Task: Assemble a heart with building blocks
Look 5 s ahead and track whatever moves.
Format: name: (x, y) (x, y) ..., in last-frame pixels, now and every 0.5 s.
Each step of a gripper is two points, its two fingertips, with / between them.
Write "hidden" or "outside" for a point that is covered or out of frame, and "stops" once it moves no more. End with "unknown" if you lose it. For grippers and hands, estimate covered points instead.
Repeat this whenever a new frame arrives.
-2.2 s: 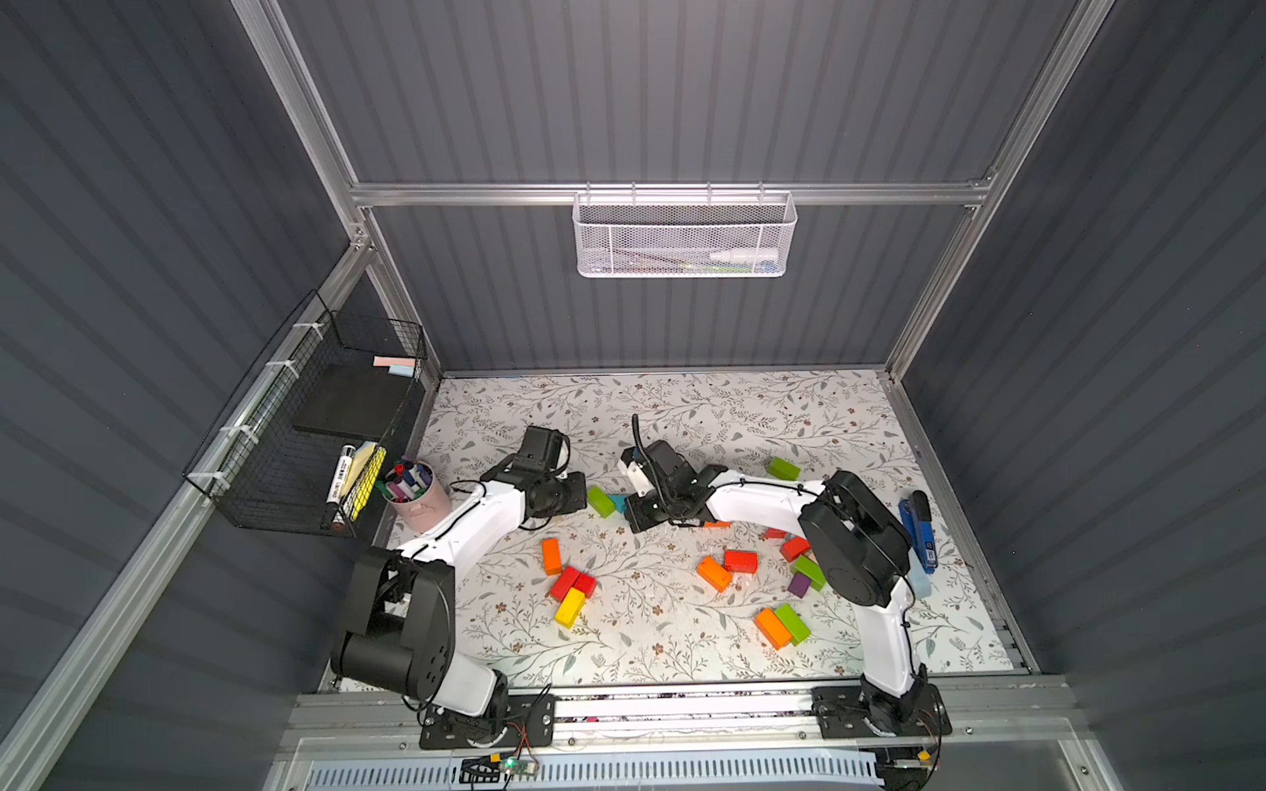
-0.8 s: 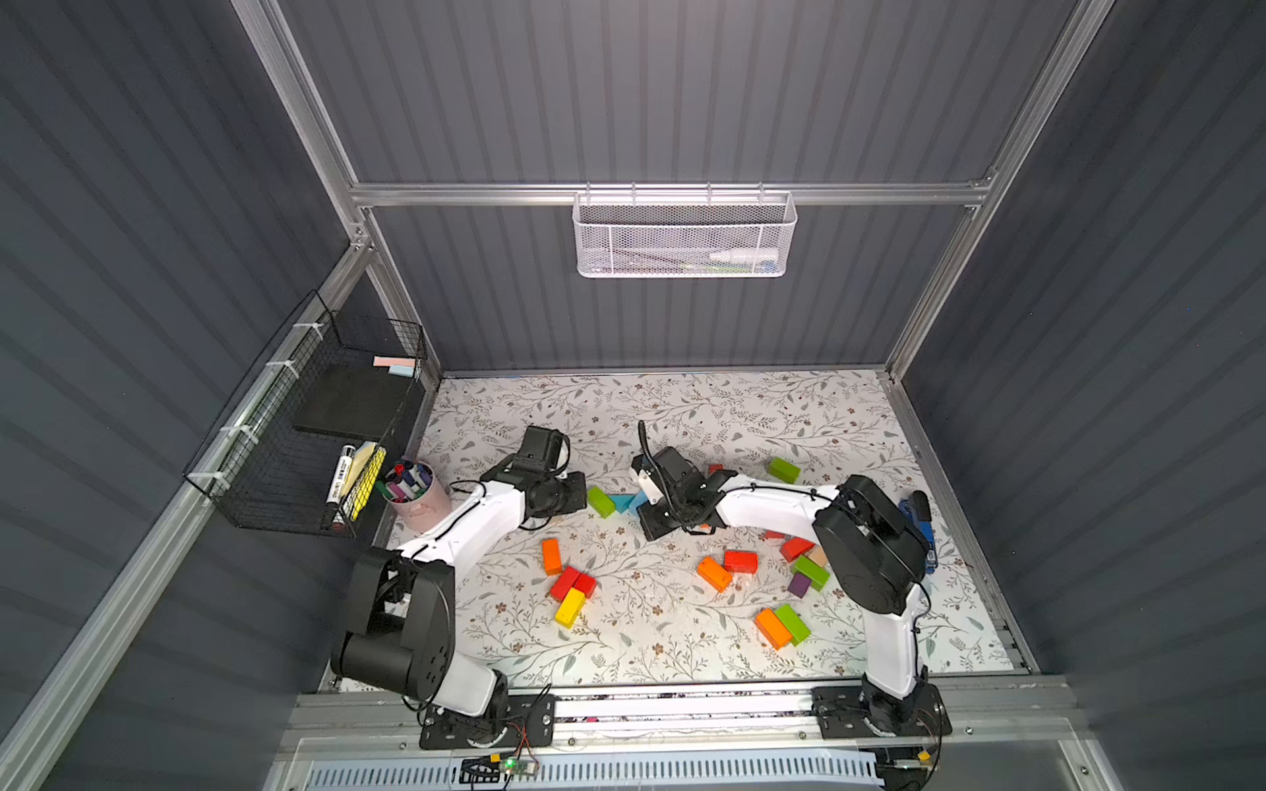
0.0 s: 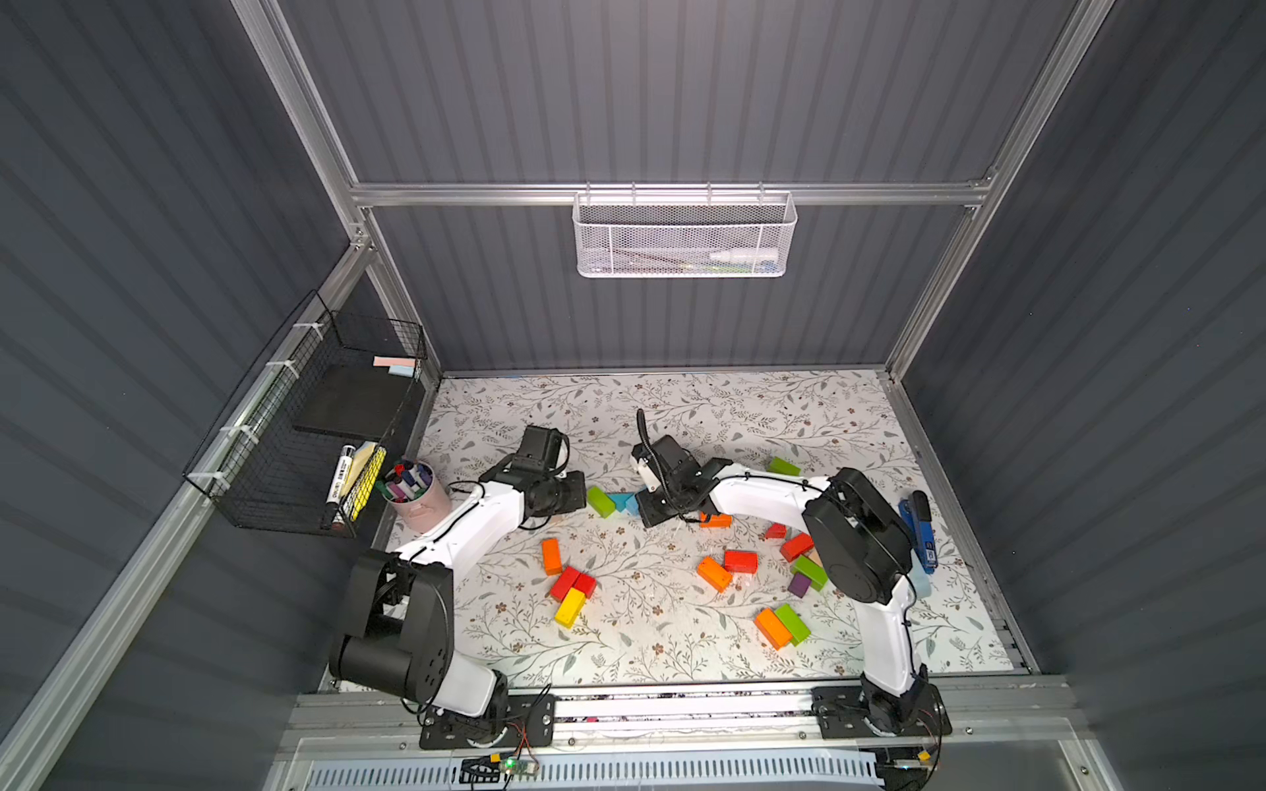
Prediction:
robot's right gripper: (644, 507)/(644, 507) (650, 504)/(650, 504) (653, 504)/(653, 504) (635, 505)/(635, 505) (615, 477)/(615, 477) (616, 485)/(616, 485) (616, 487)/(616, 487) (619, 491)/(619, 491) (625, 479)/(625, 479) (653, 506)/(653, 506) (650, 514)/(650, 514)

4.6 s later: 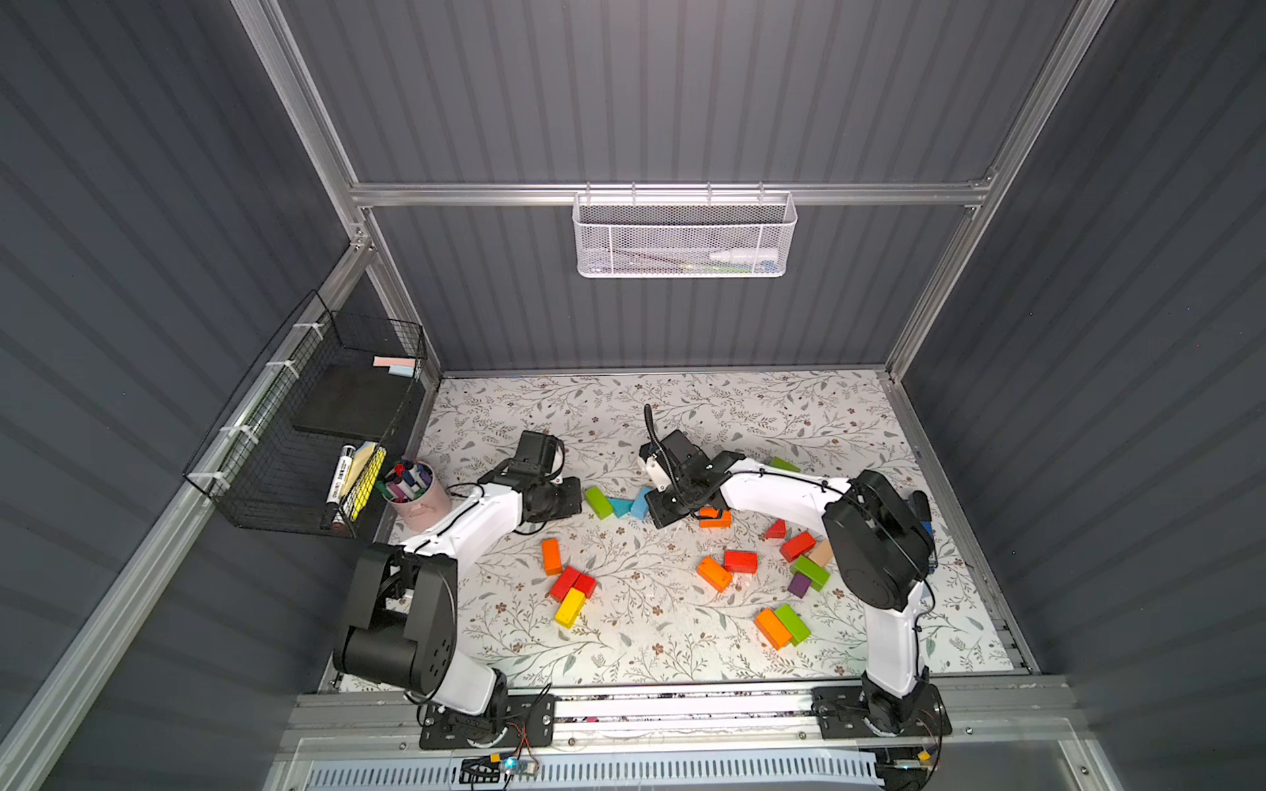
robot's left gripper: (574, 504)/(574, 504) (575, 504)/(575, 504) (575, 504)/(575, 504) (575, 504)/(575, 504) (570, 508)/(570, 508) (569, 508)/(569, 508) (572, 510)/(572, 510) (586, 520)/(586, 520) stops
robot's right gripper: (654, 509)/(654, 509) (649, 515)/(649, 515) (643, 508)/(643, 508) (640, 506)/(640, 505) (611, 489)/(618, 484) (601, 487)/(602, 486) (605, 490)/(605, 490) (608, 491)/(608, 491) (614, 480)/(614, 480) (600, 477)/(600, 477) (600, 483)/(600, 483)

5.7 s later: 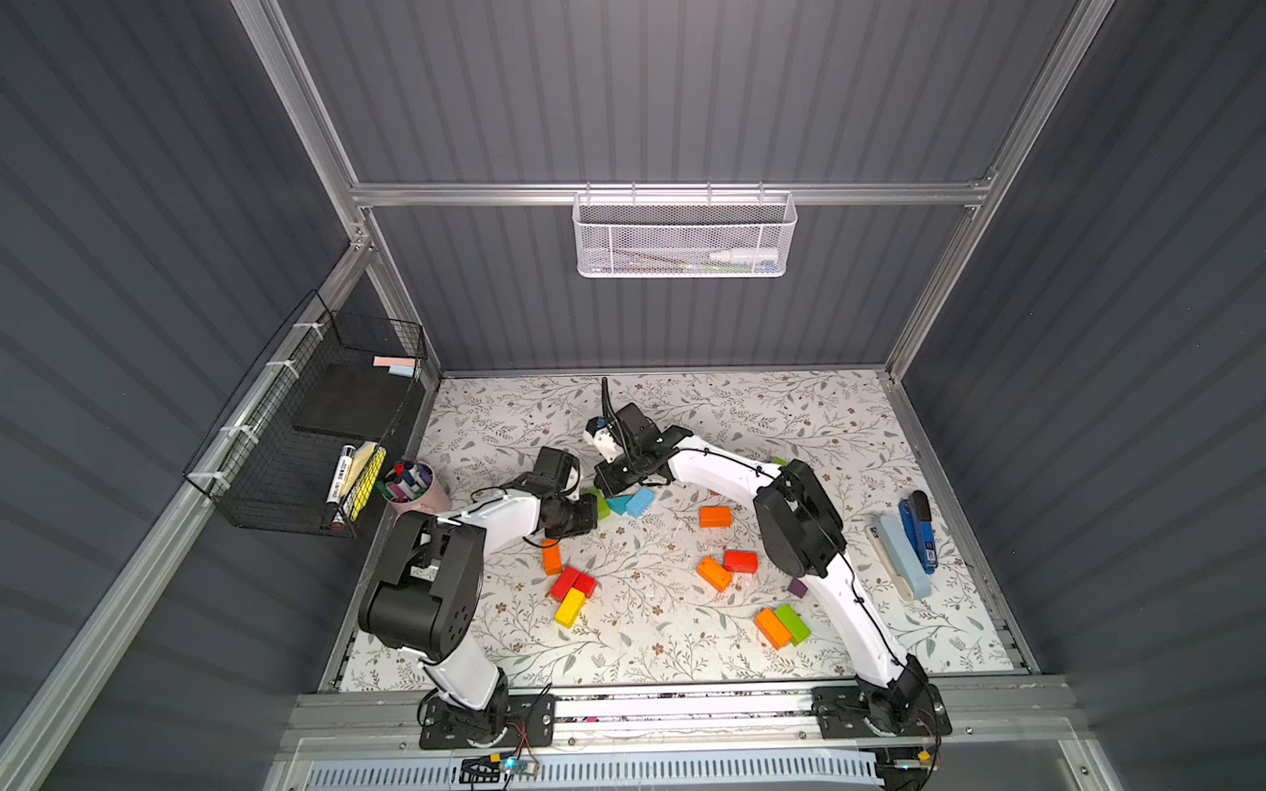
robot's left gripper: (595, 523)/(595, 523) (597, 524)/(597, 524) (598, 523)/(598, 523) (595, 527)/(595, 527) (594, 517)/(594, 517) (594, 516)/(594, 516) (580, 510)/(588, 508) (546, 491)/(569, 486) (542, 503)/(563, 500) (545, 502)/(558, 502) (553, 482)/(565, 486)
robot's right gripper: (596, 482)/(596, 482) (597, 486)/(597, 486) (596, 483)/(596, 483) (597, 482)/(597, 482) (597, 482)/(597, 482) (596, 483)/(596, 483) (626, 458)/(629, 456) (690, 482)/(699, 479) (706, 495)/(715, 492) stops

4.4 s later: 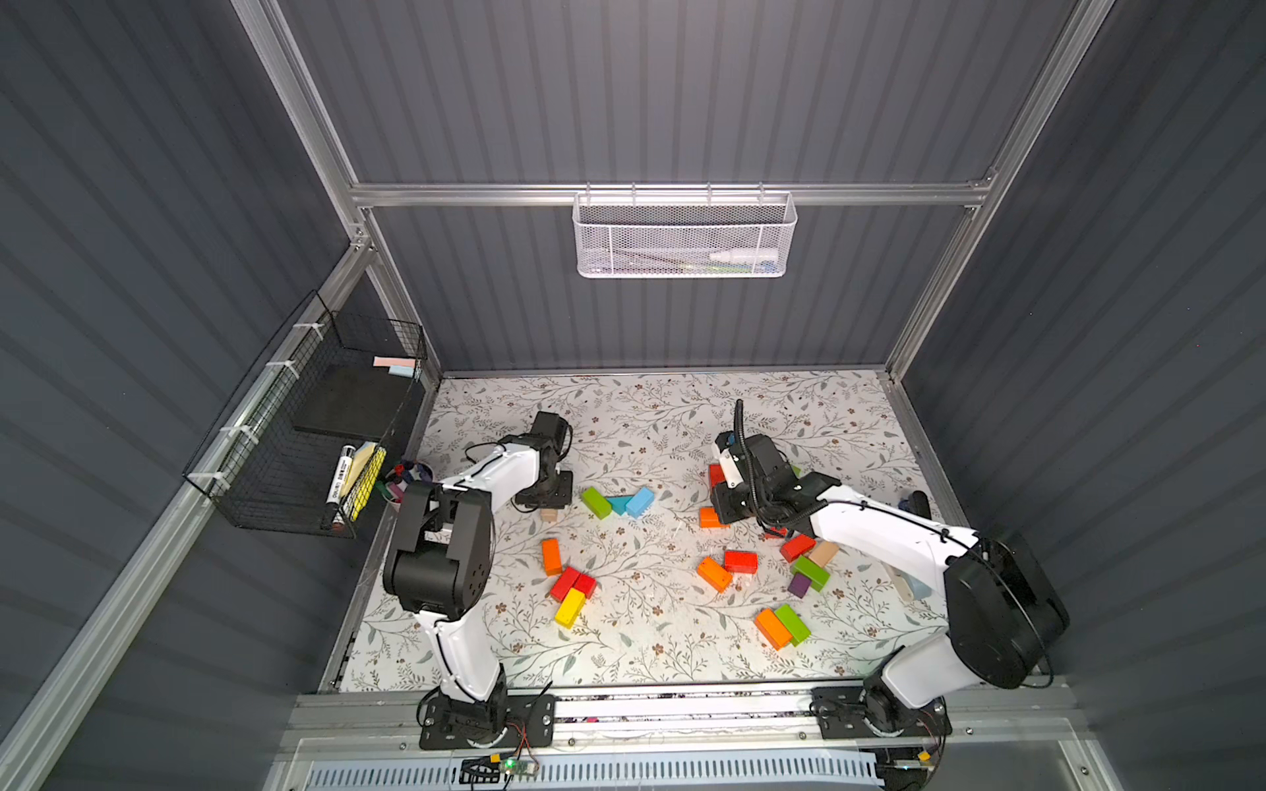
robot's left gripper: (544, 502)/(558, 502) (552, 482)/(565, 486) (560, 483)/(571, 490) (567, 497)/(577, 505) (566, 501)/(576, 510) (569, 509)/(578, 517) (571, 510)/(580, 518) (572, 509)/(581, 517) (567, 503)/(588, 521) (550, 470)/(587, 497) (568, 441)/(611, 464)

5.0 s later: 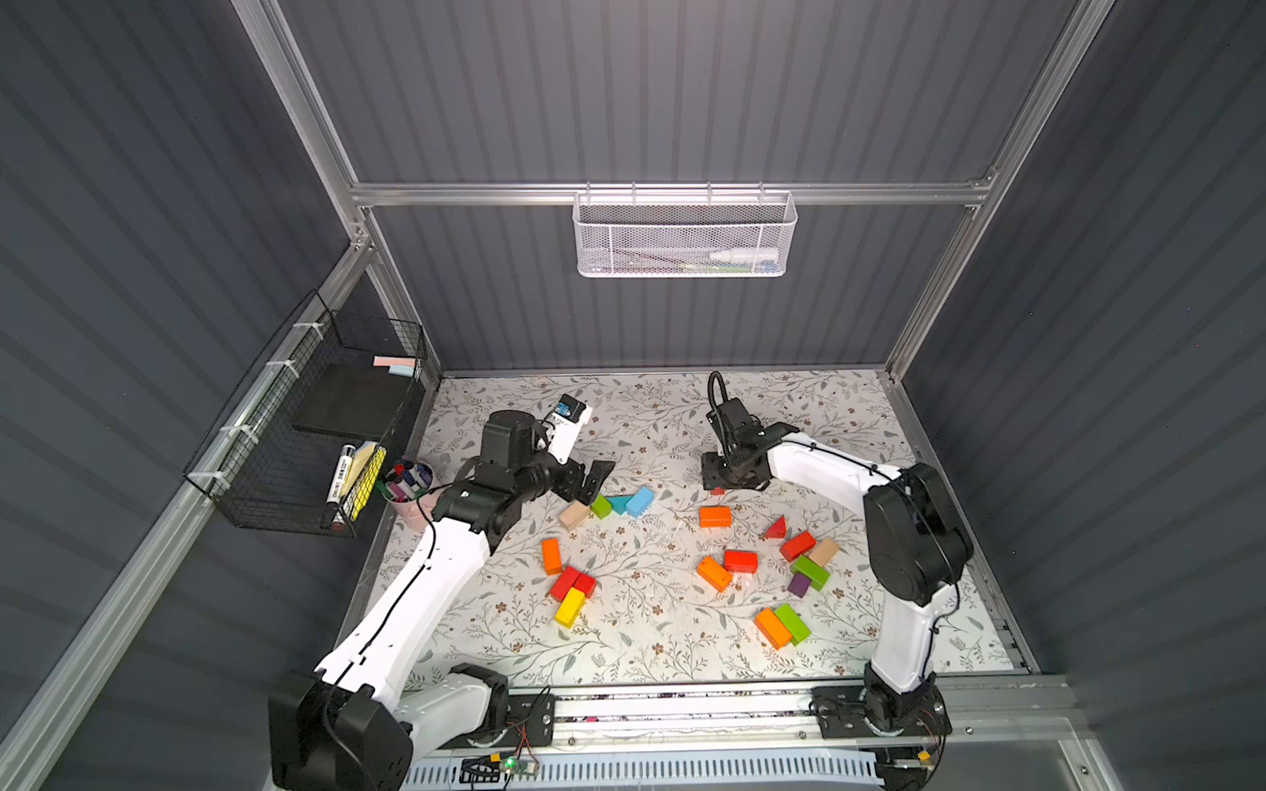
red block: (716, 477) (720, 477) (708, 477) (679, 492) (664, 506) (661, 507) (662, 506) (663, 506) (663, 506) hidden (663, 506)
robot's left gripper: (568, 441)/(611, 464) (574, 443)/(615, 467) (576, 444)/(617, 469) (571, 442)/(613, 467) (571, 442)/(613, 467) (571, 442)/(613, 468) (572, 443)/(614, 468) (565, 443)/(609, 464) (476, 435)/(536, 436) (391, 427)/(465, 412) (410, 429)/(482, 419)
robot's right gripper: (705, 477)/(729, 476) (714, 476)/(729, 475) (710, 479)/(722, 476) (671, 496)/(680, 488) (667, 515)/(674, 506) (659, 508)/(667, 500) (659, 512)/(666, 503) (657, 506)/(672, 488) (608, 513)/(632, 505) (545, 533)/(569, 525) (536, 559)/(561, 549)

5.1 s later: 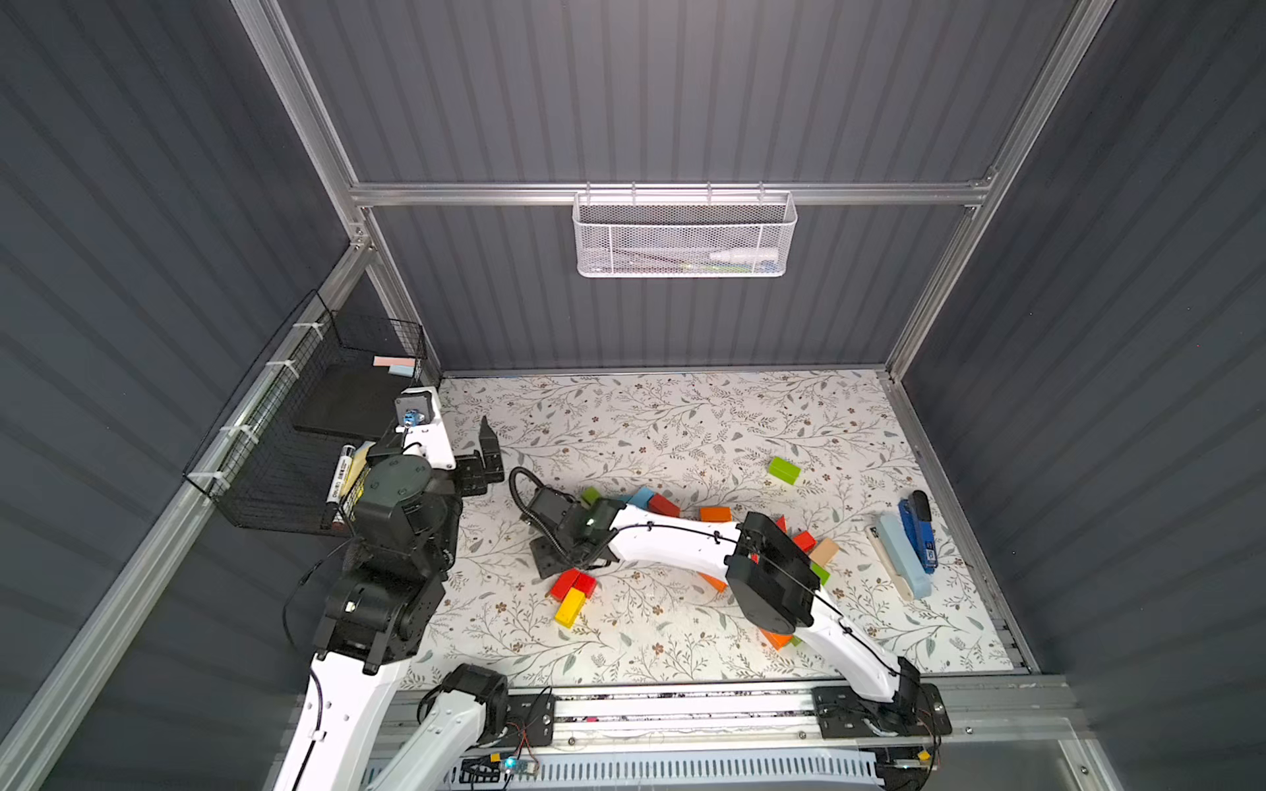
orange block: hidden hidden (558, 551) (568, 544) hidden hidden hidden hidden hidden (583, 536) (583, 536)
robot's left gripper: (413, 429)/(485, 420) (419, 430)/(490, 422) (444, 429)/(512, 431) (484, 426)/(546, 448) (512, 421)/(568, 456) (520, 425)/(573, 462) (522, 426)/(574, 463) (522, 427)/(575, 464) (522, 428)/(575, 465) (532, 434)/(582, 471) (553, 448)/(598, 477)
robot's right gripper: (537, 560)/(561, 551) (546, 553)/(560, 546) (547, 536)/(559, 525) (575, 541)/(586, 530) (585, 548)/(596, 538) (580, 539)/(591, 530) (576, 539)/(587, 530) (577, 540)/(588, 531) (573, 543)/(592, 528) (595, 539)/(617, 522) (682, 536)/(706, 520)

